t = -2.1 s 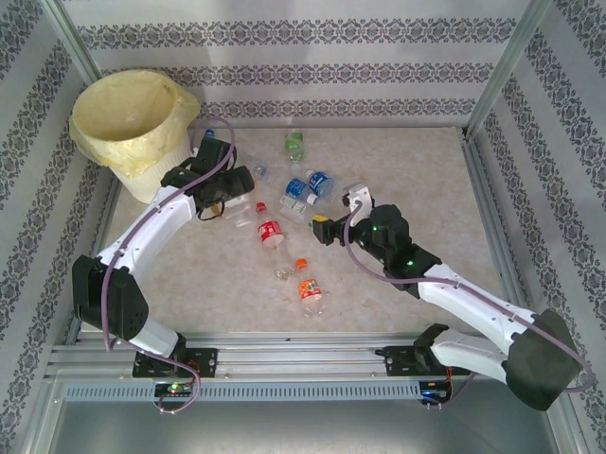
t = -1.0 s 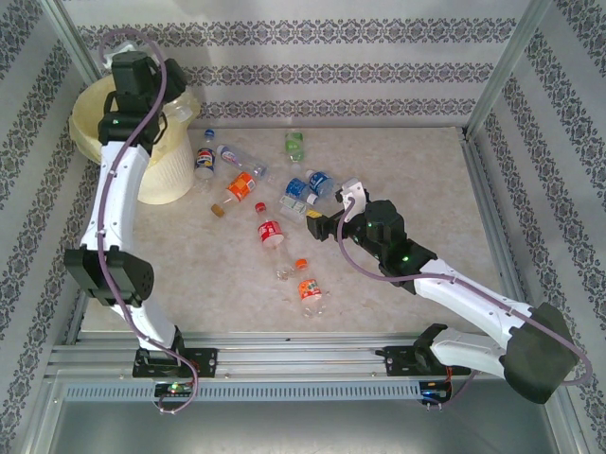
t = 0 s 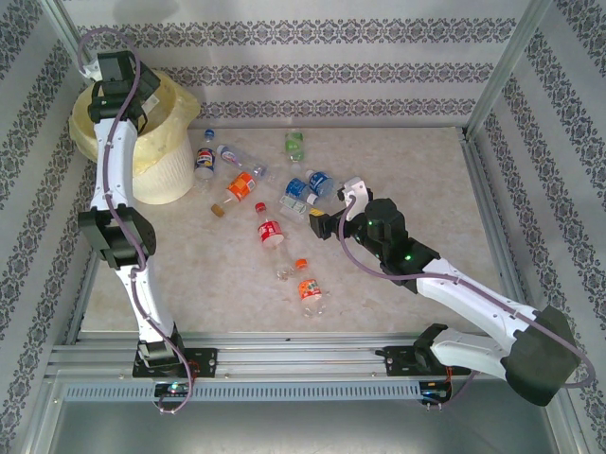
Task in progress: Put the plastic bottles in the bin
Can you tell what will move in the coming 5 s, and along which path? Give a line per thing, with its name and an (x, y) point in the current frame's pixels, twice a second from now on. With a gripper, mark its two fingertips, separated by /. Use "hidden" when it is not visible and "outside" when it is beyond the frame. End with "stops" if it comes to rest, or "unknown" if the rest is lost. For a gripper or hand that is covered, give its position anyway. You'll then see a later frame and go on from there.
bottle with orange cap and label: (309, 289) (309, 289) (309, 289) (309, 289) (309, 289) (309, 289) (310, 287) (311, 285) (327, 232) (330, 199) (324, 183)
robot's left gripper: (117, 104)/(142, 78) (121, 108)/(147, 83) (116, 109)/(144, 86) (125, 102)/(153, 80) (169, 116)/(198, 98) (197, 147)/(224, 128) (189, 157)/(216, 138) (192, 159)/(219, 140) (232, 173)/(258, 158) (279, 179)/(300, 171) (304, 174)/(319, 170)
robot's right gripper: (313, 210)/(344, 194) (315, 208)/(346, 192) (315, 208)/(347, 193) (316, 215)/(347, 200) (309, 264)/(338, 248) (304, 296)/(331, 278) (305, 306)/(328, 291) (313, 300)/(330, 290) (325, 252)/(342, 247) (329, 210)/(345, 208) (315, 195)/(328, 192)

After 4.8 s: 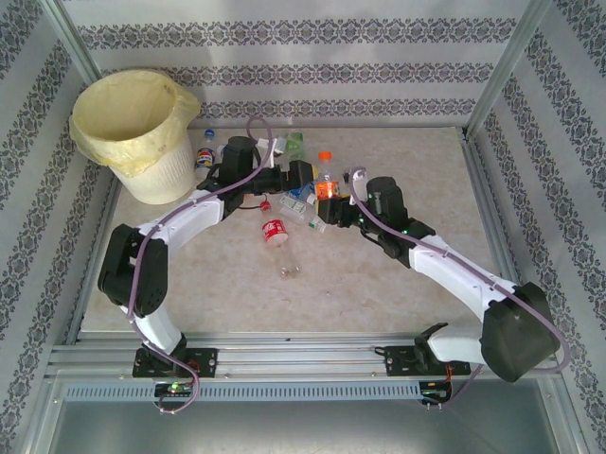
bottle with orange cap and label: (327, 187) (320, 175) (313, 174) (307, 175) (300, 173) (269, 152) (220, 117) hidden hidden hidden hidden
robot's left gripper: (300, 179)/(317, 174) (311, 166)/(323, 166) (317, 166)/(335, 166) (315, 169)/(329, 169) (304, 168)/(317, 166) (273, 146)/(288, 143) (214, 93)/(235, 91) (131, 63)/(156, 57) (81, 78)/(104, 67) (78, 112)/(98, 93) (87, 123)/(110, 98)
robot's right gripper: (319, 203)/(333, 200) (312, 190)/(325, 187) (306, 191)/(319, 186) (300, 198)/(325, 187) (309, 197)/(336, 184) (336, 185)/(368, 179) (336, 185)/(369, 181) stops

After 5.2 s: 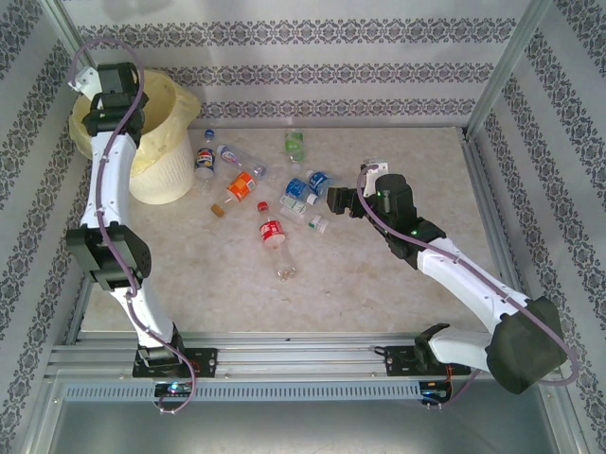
blue-label water bottle: (325, 185) (325, 185) (325, 185) (325, 185) (325, 185) (333, 184) (345, 183) (343, 183) (326, 174) (322, 172) (320, 170)
robot's left gripper: (97, 120)/(123, 93) (155, 109)/(185, 87) (202, 134)/(232, 118) (202, 161)/(232, 146) (202, 164)/(231, 148) (212, 165)/(239, 150) (253, 165)/(276, 154) (301, 173)/(319, 167) (325, 177)/(340, 170) (329, 172)/(337, 168) (326, 170)/(335, 165)
robot's right gripper: (333, 189)/(365, 185) (333, 192)/(364, 189) (332, 192)/(362, 188) (325, 193)/(352, 188) (323, 199)/(342, 198) (332, 201)/(349, 201) (342, 199)/(358, 202) (336, 201)/(351, 203) (322, 196)/(335, 197) (314, 194)/(329, 195) (319, 195)/(342, 190)

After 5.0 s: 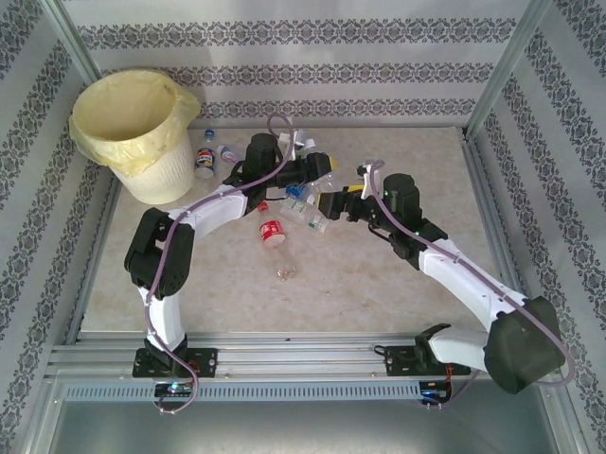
blue-label water bottle: (320, 170) (313, 169) (294, 161) (245, 128) (202, 101) (185, 98) (169, 95) (154, 93) (147, 110) hidden hidden
robot's left gripper: (326, 169)/(335, 165) (319, 167)/(328, 162) (295, 155)/(306, 151) (243, 122)/(257, 117) (178, 81)/(199, 77) (134, 68)/(157, 63) (117, 67)/(139, 61) (142, 88)/(162, 83) (143, 87)/(172, 78) (146, 89)/(177, 77) (175, 90)/(208, 79)
robot's right gripper: (319, 195)/(343, 190) (332, 196)/(360, 189) (340, 193)/(370, 187) stops

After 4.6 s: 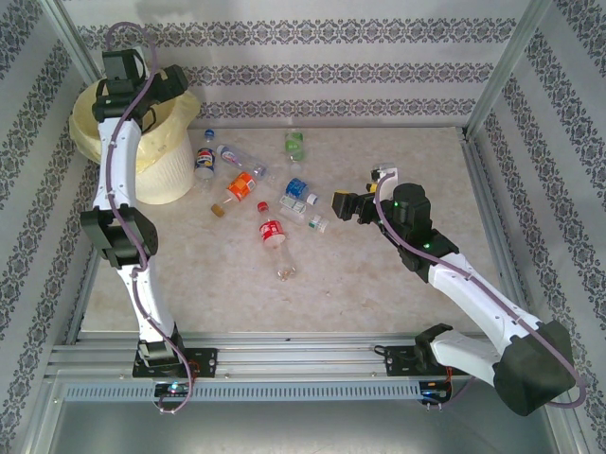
clear bottle with white label and green neck band: (303, 214) (303, 214) (303, 214) (303, 214) (302, 213) (302, 212) (305, 206) (311, 197) (320, 195) stops
blue-label water bottle: (294, 187) (294, 187) (294, 187) (294, 187) (295, 185) (296, 183) (296, 182) (294, 186) (292, 192) (287, 199) (285, 204)
robot's left gripper: (148, 91)/(178, 78) (183, 94)/(218, 83) (226, 138)/(256, 127) (217, 154)/(247, 141) (209, 157)/(240, 144) (207, 157)/(238, 144) (210, 158)/(241, 145) (233, 165)/(261, 156) (278, 176)/(301, 172) (299, 187)/(321, 182) (310, 184)/(329, 181)
robot's right gripper: (336, 192)/(366, 187) (336, 193)/(366, 190) (326, 212)/(354, 206) (310, 223)/(335, 212) (305, 231)/(322, 219) (307, 232)/(318, 224) (310, 226)/(319, 219) (314, 220)/(325, 213) (317, 220)/(329, 216) (319, 217)/(330, 214) (312, 217)/(323, 213)

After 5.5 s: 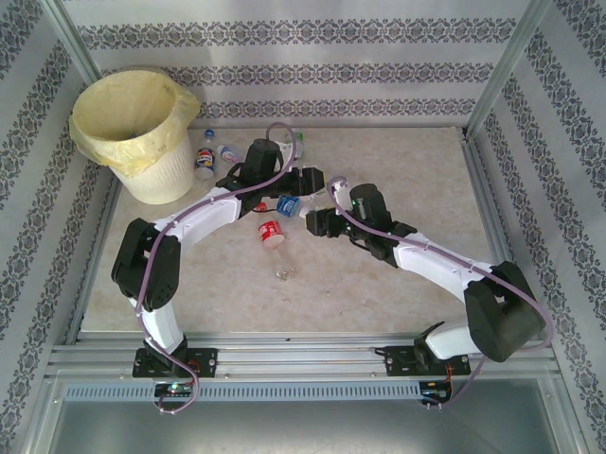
clear bottle with white label and green neck band: (312, 191) (309, 189) (306, 186) (292, 163) (250, 122) (198, 96) hidden hidden hidden hidden (123, 134)
robot's left gripper: (311, 182)/(325, 181) (307, 179)/(320, 178) (304, 176)/(317, 174) (288, 152)/(303, 150) (240, 107)/(259, 104) (169, 74)/(189, 69) (106, 66)/(129, 61) (100, 72)/(123, 76) (90, 69)/(126, 80) (114, 70)/(155, 74) (204, 100)/(241, 106)
robot's right gripper: (306, 217)/(321, 213) (304, 218)/(329, 208) (323, 216)/(349, 206) (342, 207)/(372, 200) (343, 198)/(374, 194) (339, 194)/(369, 191) (337, 192)/(367, 188) (337, 193)/(366, 190) (336, 194)/(365, 191) (336, 194)/(365, 191) (342, 190)/(372, 189)

